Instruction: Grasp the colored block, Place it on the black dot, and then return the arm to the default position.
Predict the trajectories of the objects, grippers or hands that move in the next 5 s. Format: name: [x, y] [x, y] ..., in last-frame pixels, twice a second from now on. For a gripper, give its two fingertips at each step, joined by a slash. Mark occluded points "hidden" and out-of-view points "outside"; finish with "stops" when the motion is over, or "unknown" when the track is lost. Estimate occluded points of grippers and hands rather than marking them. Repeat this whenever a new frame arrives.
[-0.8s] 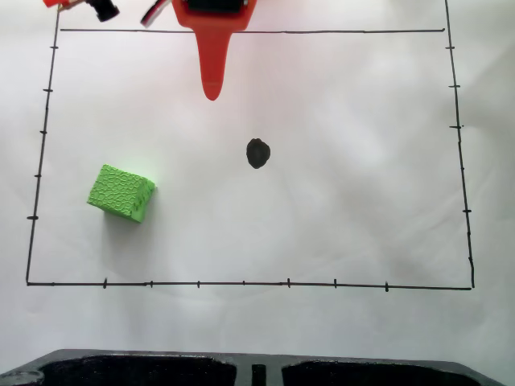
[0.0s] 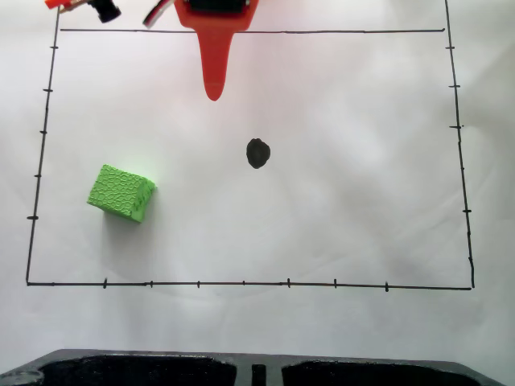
green block: [121, 193] [121, 193] [121, 193] [121, 193] [121, 193] [121, 193] [121, 193] [121, 193] [121, 193] [121, 193] [134, 187]
gripper: [211, 103]/[211, 103] [211, 103]/[211, 103] [211, 105]/[211, 105] [173, 95]/[173, 95] [111, 90]/[111, 90] [83, 155]/[83, 155] [100, 156]/[74, 183] [124, 157]/[77, 219] [133, 163]/[94, 223] [134, 166]/[108, 208] [116, 185]/[100, 210]

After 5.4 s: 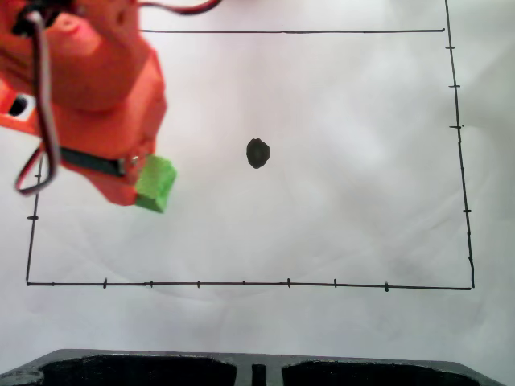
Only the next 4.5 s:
green block: [145, 182] [228, 158] [255, 152] [253, 148] [256, 146] stops
gripper: [143, 168]/[130, 192] [225, 141]/[218, 166] [253, 131]/[248, 155] [249, 131]/[244, 155] [255, 115]/[247, 166] [254, 81]/[247, 169] [243, 54]/[261, 105] [223, 52]/[224, 54] [224, 91]/[224, 91] [225, 103]/[225, 103]

